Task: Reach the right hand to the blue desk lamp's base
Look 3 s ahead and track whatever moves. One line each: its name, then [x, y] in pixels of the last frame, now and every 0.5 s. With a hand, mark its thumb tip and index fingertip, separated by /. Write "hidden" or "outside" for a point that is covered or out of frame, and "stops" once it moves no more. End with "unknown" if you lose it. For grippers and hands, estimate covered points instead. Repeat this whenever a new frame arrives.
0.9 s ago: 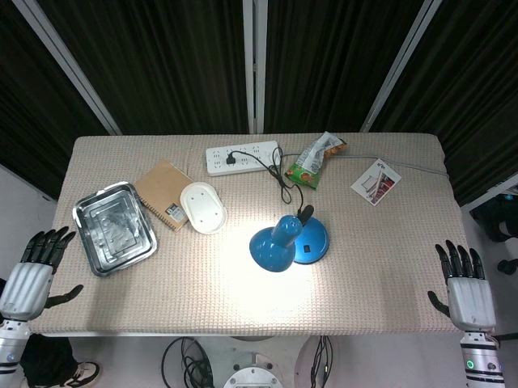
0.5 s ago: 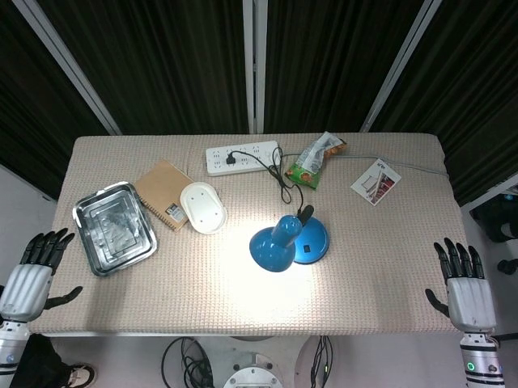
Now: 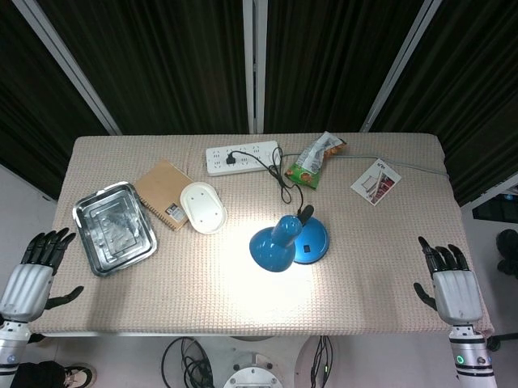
right robot hand: [416, 285]/[420, 238] [372, 283]/[364, 245] [335, 279]/[319, 247] [316, 275]/[300, 245] [320, 275]/[305, 247] stops

